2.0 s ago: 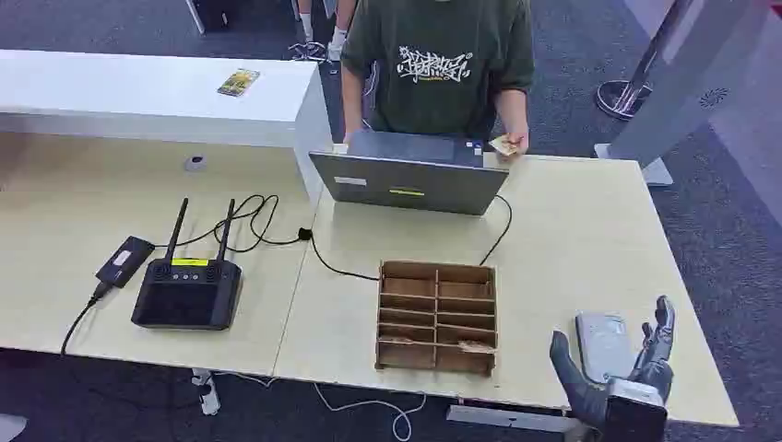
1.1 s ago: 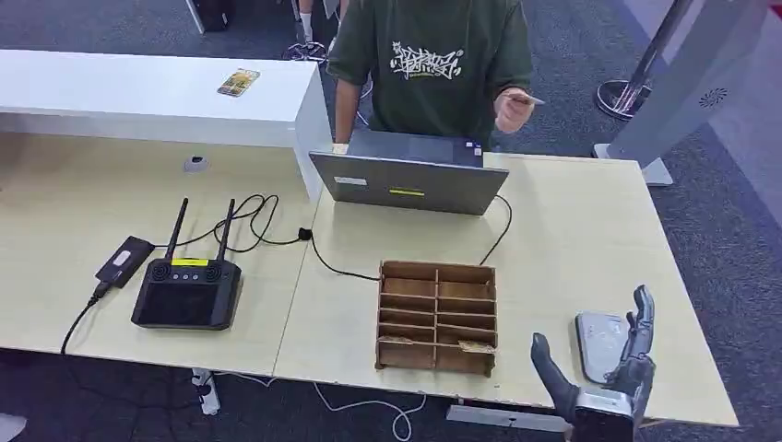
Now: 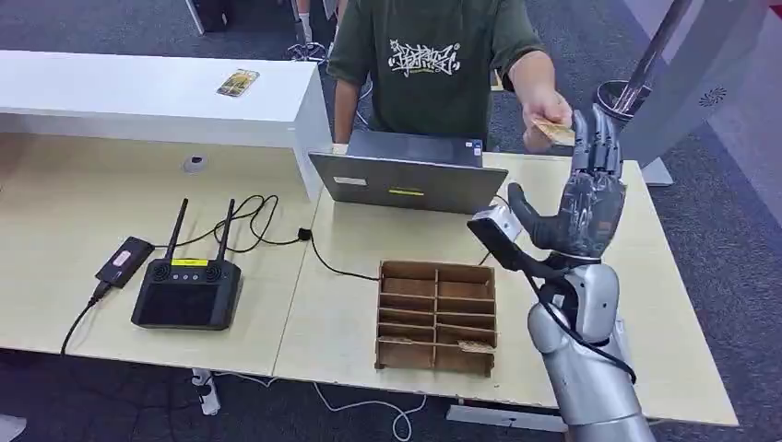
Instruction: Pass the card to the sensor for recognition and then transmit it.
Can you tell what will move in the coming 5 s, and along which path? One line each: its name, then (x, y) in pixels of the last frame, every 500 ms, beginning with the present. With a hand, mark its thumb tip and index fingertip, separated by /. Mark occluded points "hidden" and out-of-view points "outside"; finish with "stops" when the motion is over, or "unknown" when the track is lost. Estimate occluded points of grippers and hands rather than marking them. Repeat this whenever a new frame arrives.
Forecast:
yellow printed card: (556, 132) (481, 139) (470, 140) (475, 127) (471, 134) (468, 130) (481, 124) (508, 134) (537, 147) (567, 160) (602, 194)
robot hand: (514, 187)/(579, 114) (466, 153)/(513, 63) (459, 155)/(494, 70) (477, 132)/(479, 118) (470, 138)/(479, 121) (476, 127)/(492, 118) (491, 124)/(507, 116) (517, 133)/(533, 126) (547, 146)/(562, 140) (577, 159)/(591, 153) (611, 194)/(627, 188)
human hand: (561, 121)/(551, 134) (473, 127)/(467, 125) (469, 128)/(457, 126) (473, 118)/(466, 129) (488, 109)/(487, 123) (498, 123)/(500, 137) (499, 136)/(501, 149) (498, 143)/(501, 156) (497, 149)/(501, 161) stops

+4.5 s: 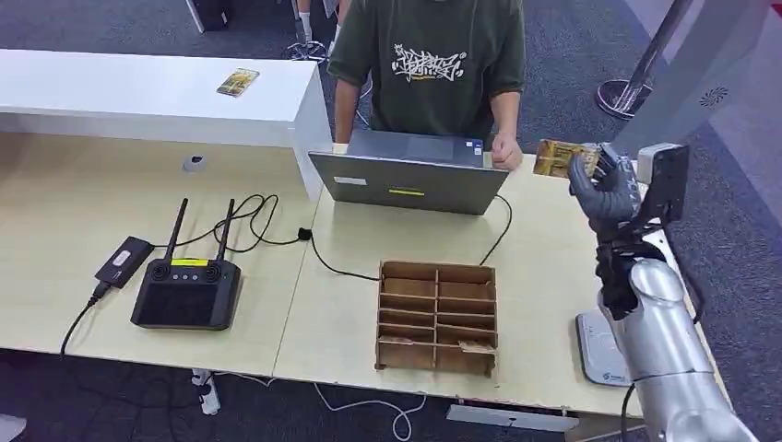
yellow printed card: (567, 160) (602, 194) (637, 228) (672, 261) (694, 290) (686, 313) (668, 333) (660, 340) (651, 353) (640, 368) (639, 367)
robot hand: (577, 159)/(591, 153) (611, 194)/(627, 188) (646, 229)/(663, 224) (681, 264)/(699, 260) (704, 292)/(721, 291) (696, 315)/(713, 314) (676, 332)/(692, 333) (667, 339)/(681, 340) (658, 353)/(672, 352) (647, 367)/(662, 366) (646, 365)/(661, 364)

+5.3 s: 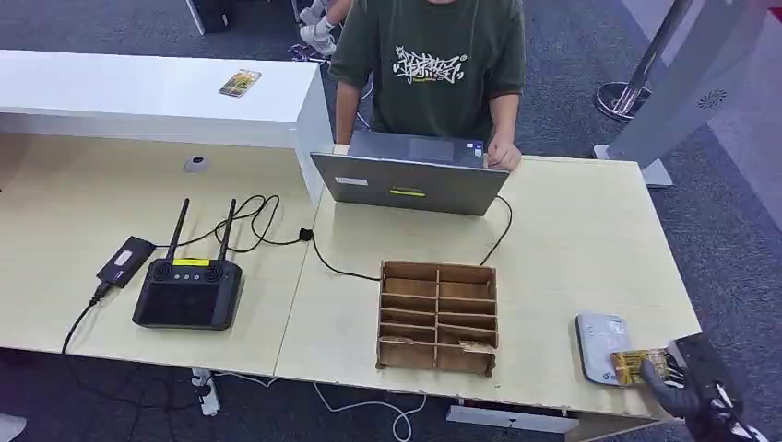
yellow printed card: (639, 368) (645, 368) (637, 338) (651, 310) (664, 293) (664, 270) (612, 212) (532, 135) (496, 96) (486, 97) (482, 107)
robot hand: (645, 364)/(661, 365) (651, 365)/(666, 365) (645, 337)/(659, 332) (653, 311)/(666, 302) (647, 296)/(654, 285) (635, 276)/(639, 264) (591, 219)/(595, 207) (526, 142)/(530, 130) (489, 102)/(495, 87) (477, 103)/(483, 85) (475, 118)/(483, 89)
human hand: (491, 158)/(497, 167) (491, 158)/(497, 167) (491, 158)/(497, 167) (491, 153)/(496, 161) (493, 147)/(493, 153) (501, 138)/(498, 145) (503, 127)/(496, 137) (499, 114)/(487, 128) (485, 93)/(472, 114) (475, 94)/(464, 113) (473, 103)/(463, 116)

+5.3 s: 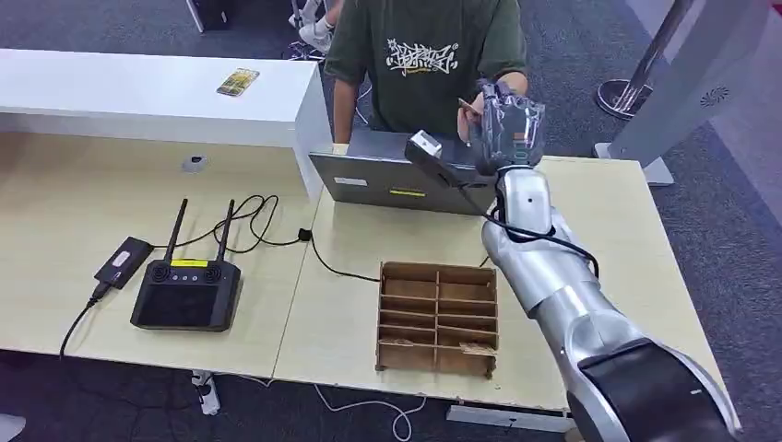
yellow printed card: (479, 110) (329, 67) (304, 78) stops
robot hand: (474, 125)/(484, 87) (466, 142)/(483, 63) (462, 140)/(478, 58) (464, 131)/(487, 48) (478, 163)/(516, 84) (496, 208)/(552, 139) (518, 242)/(587, 181) (542, 274)/(617, 217) (563, 307)/(642, 252) (583, 341)/(668, 287) (586, 369)/(662, 313)
human hand: (473, 105)/(462, 115) (356, 70)/(352, 81) (394, 84)/(391, 99) (476, 119)/(473, 134) outside outside outside outside outside outside outside

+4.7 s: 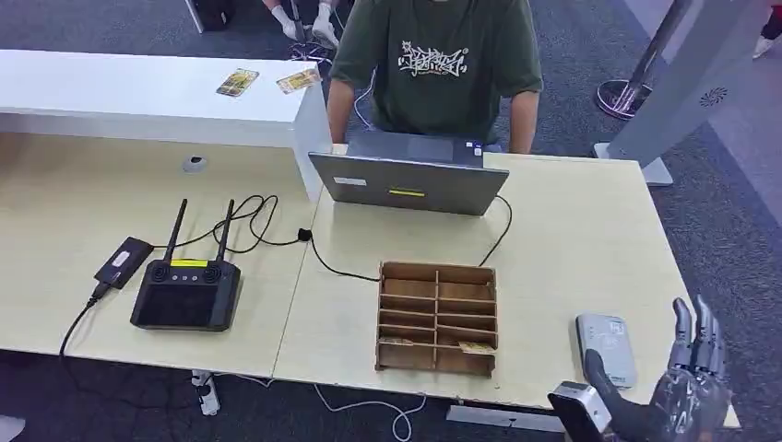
robot hand: (591, 354)/(678, 302) (582, 379)/(652, 321) (568, 405)/(620, 339) (537, 410)/(579, 339) (485, 401)/(524, 329) (454, 386)/(495, 315) (456, 384)/(487, 315) (465, 388)/(476, 323) (475, 393)/(466, 331) (472, 407)/(454, 347) (468, 400)/(450, 338)

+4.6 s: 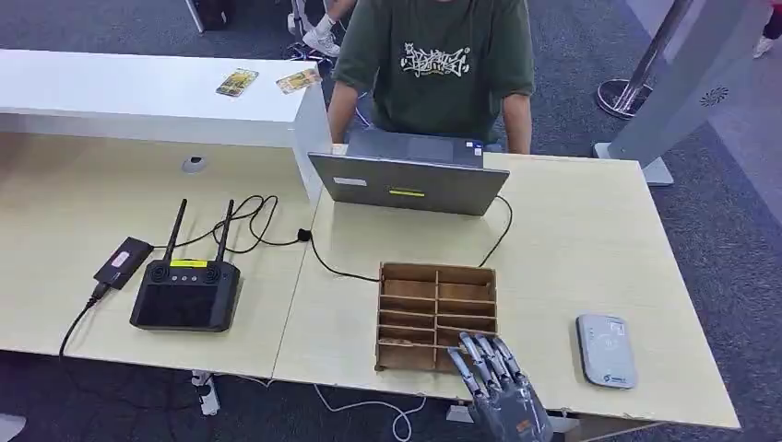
robot hand: (472, 410)/(452, 350) (467, 397)/(450, 335) (461, 384)/(447, 319) (461, 381)/(450, 314) (463, 385)/(458, 316) (455, 385)/(458, 314) (456, 375)/(467, 305) (472, 371)/(482, 302) (487, 379)/(495, 310) (485, 379)/(496, 311) (479, 376)/(490, 307)

